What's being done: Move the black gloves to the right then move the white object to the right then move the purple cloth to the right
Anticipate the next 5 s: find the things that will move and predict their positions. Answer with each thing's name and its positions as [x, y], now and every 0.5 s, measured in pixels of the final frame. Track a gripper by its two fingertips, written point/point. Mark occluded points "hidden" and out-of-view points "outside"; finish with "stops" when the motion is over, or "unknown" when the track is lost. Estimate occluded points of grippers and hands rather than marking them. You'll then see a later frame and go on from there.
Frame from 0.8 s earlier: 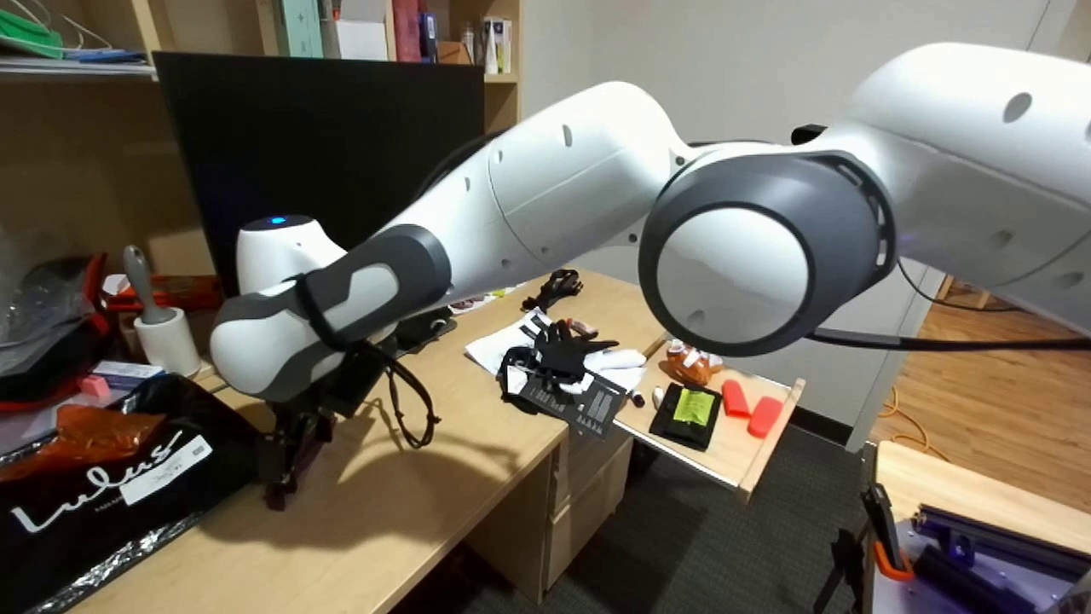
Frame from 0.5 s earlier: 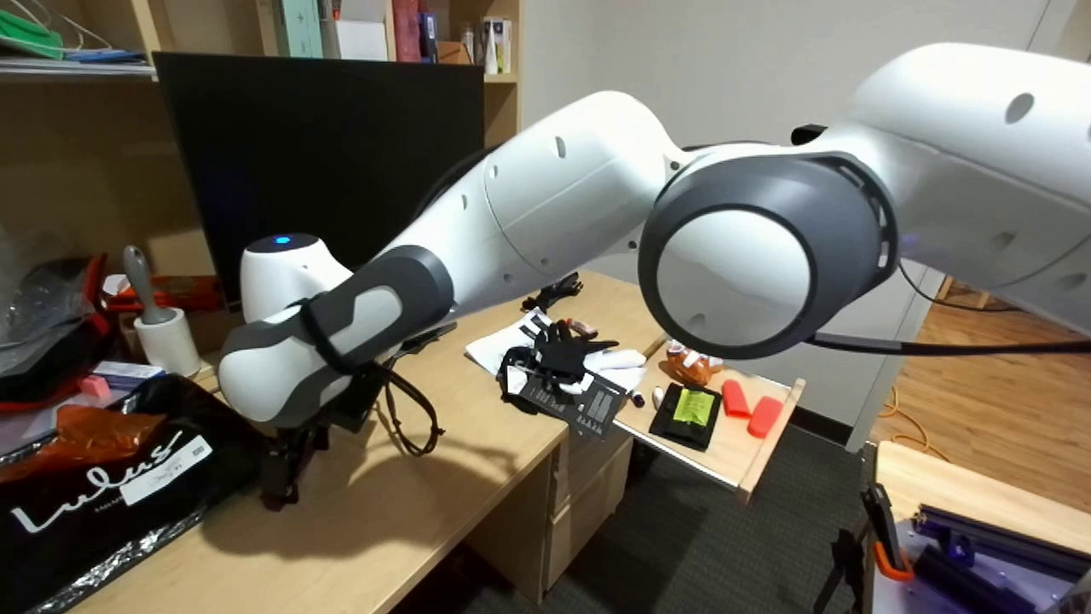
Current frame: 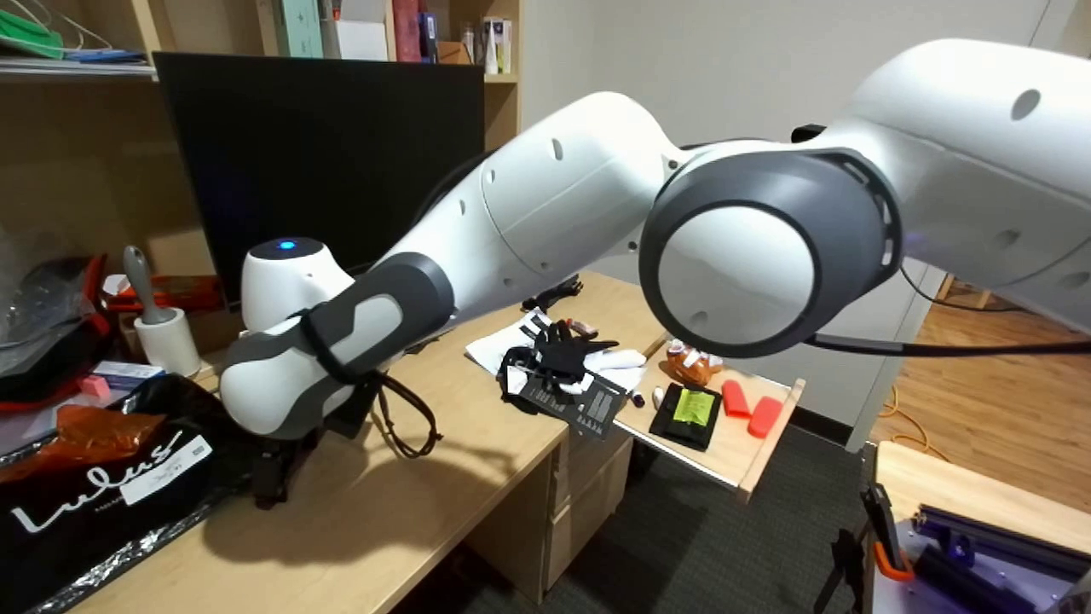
gripper: [311, 447]/[282, 496] [308, 444]/[279, 494] [308, 436]/[283, 489] [301, 458]/[290, 491] [302, 462]/[299, 471] [310, 435]/[304, 461] [315, 435]/[310, 487] [317, 464]/[320, 504] [317, 463]/[320, 487] [256, 477]/[276, 529] [273, 476]/[300, 527]

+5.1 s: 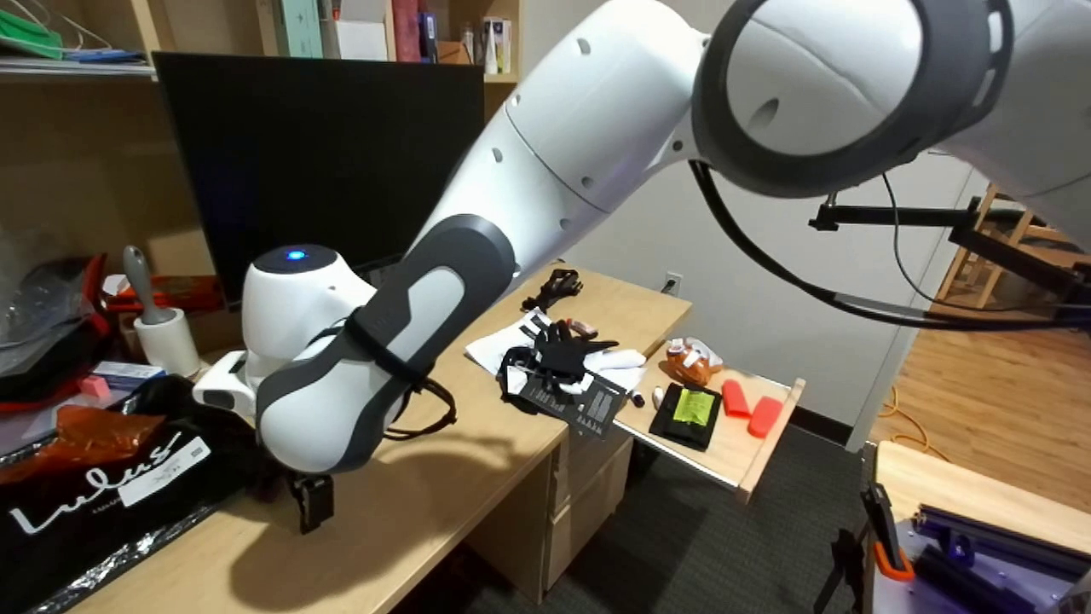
purple cloth: [285, 457] [285, 457] [292, 459] [309, 456] [346, 392] [407, 353] [468, 313] [506, 297] [499, 328] [506, 347] [506, 350]
gripper: [283, 476]/[309, 526] [281, 479]/[303, 520] [298, 493]/[306, 510] [326, 495]/[327, 498] [365, 379]/[365, 383] [419, 297]/[418, 300] [489, 249]/[486, 251] [525, 262]/[522, 263] [516, 309]/[513, 310] [530, 343]/[526, 344] [496, 317]/[477, 324]

